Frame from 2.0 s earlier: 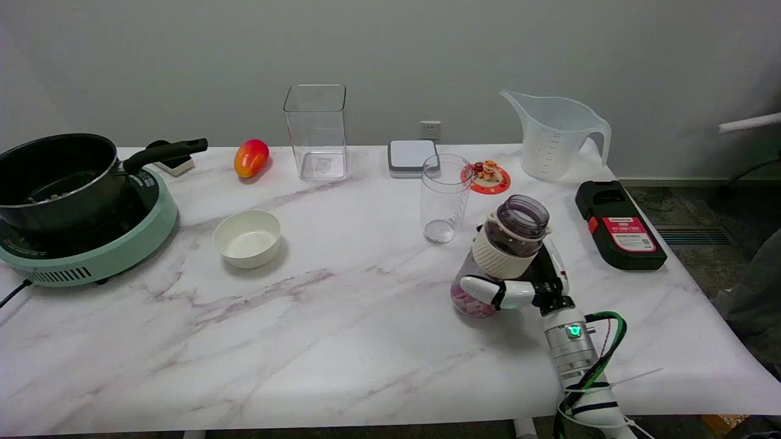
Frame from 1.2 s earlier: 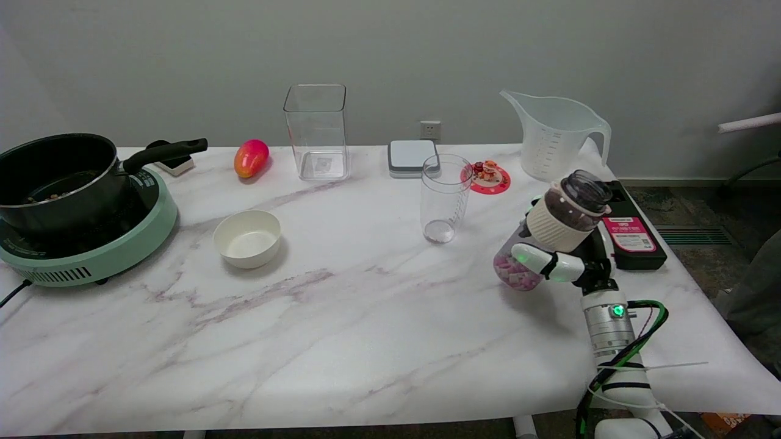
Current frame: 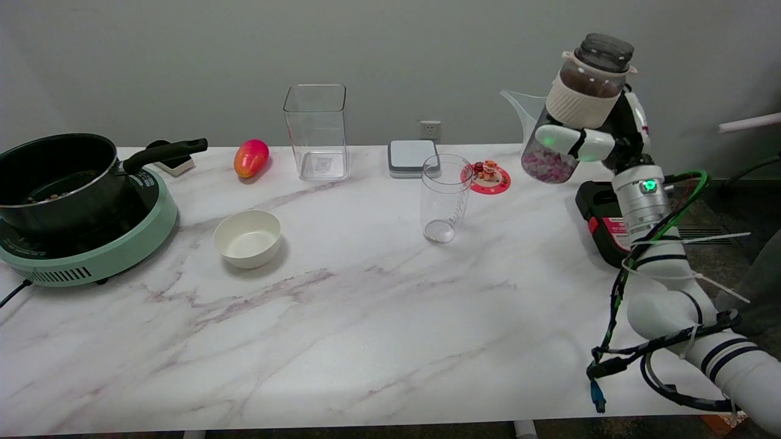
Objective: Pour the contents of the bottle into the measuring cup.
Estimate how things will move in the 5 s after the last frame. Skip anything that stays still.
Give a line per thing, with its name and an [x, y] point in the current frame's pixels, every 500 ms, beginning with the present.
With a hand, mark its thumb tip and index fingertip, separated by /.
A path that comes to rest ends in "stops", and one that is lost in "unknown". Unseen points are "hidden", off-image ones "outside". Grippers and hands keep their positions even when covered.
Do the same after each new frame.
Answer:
clear bottle with beige sleeve: [577, 110] [561, 113] [544, 115] [527, 118] [520, 126] [517, 131] [519, 134] [524, 136] [530, 139] [530, 133] [522, 122]
pink and white pellets: [548, 162] [552, 158] [557, 154] [561, 150] [560, 148] [558, 148] hidden hidden hidden hidden [487, 139]
white five-fingered robot hand: [538, 134]/[563, 85] [526, 143]/[546, 82] [513, 151]/[530, 79] [500, 160]/[514, 76] [500, 169]/[500, 89] [501, 176]/[494, 97] [504, 177]/[493, 100] [509, 177]/[493, 103] [514, 178]/[492, 109] [517, 171]/[493, 101] [516, 160]/[487, 90]

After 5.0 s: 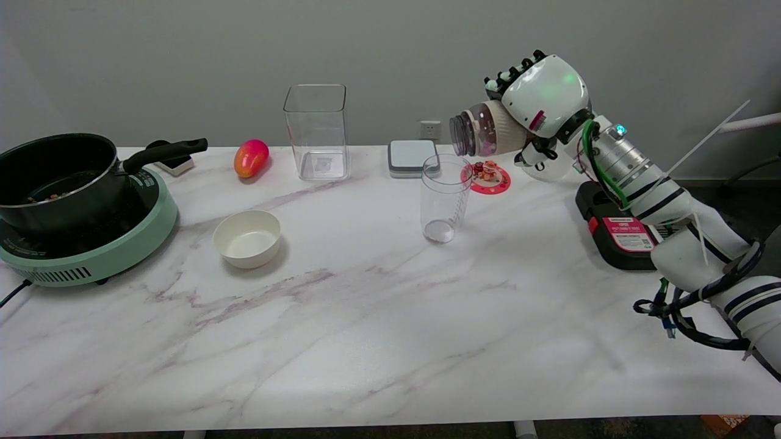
clear bottle with beige sleeve: [522, 122] [517, 114] [512, 109] stops
pink and white pellets: [487, 139] [483, 136] [478, 135] [476, 136] [475, 136] [472, 134] [470, 133] [469, 134] [468, 135] [467, 138] [466, 143]
small pale pellet: hidden hidden hidden hidden hidden hidden [388, 250] [396, 257] [403, 264] stops
white five-fingered robot hand: [516, 160]/[487, 90] [515, 153]/[481, 84] [512, 149]/[474, 83] [511, 149]/[470, 85] [512, 147]/[468, 86] [514, 140]/[466, 81] [516, 136]/[464, 78] [517, 136]/[464, 79] [518, 136]/[464, 80] [519, 137]/[464, 83] [521, 140]/[465, 86]

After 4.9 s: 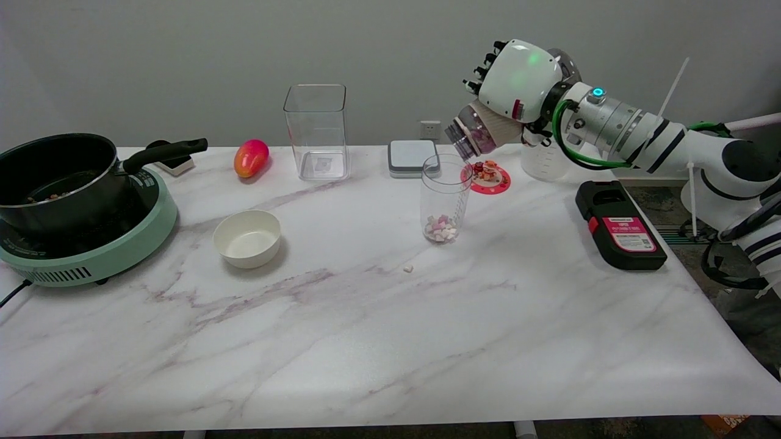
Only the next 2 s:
pink and white pellets: [466, 143] [466, 143] [463, 155] [453, 184] [444, 214]
robot's hand: [519, 89] [519, 88] [519, 85] [515, 81] [513, 73]

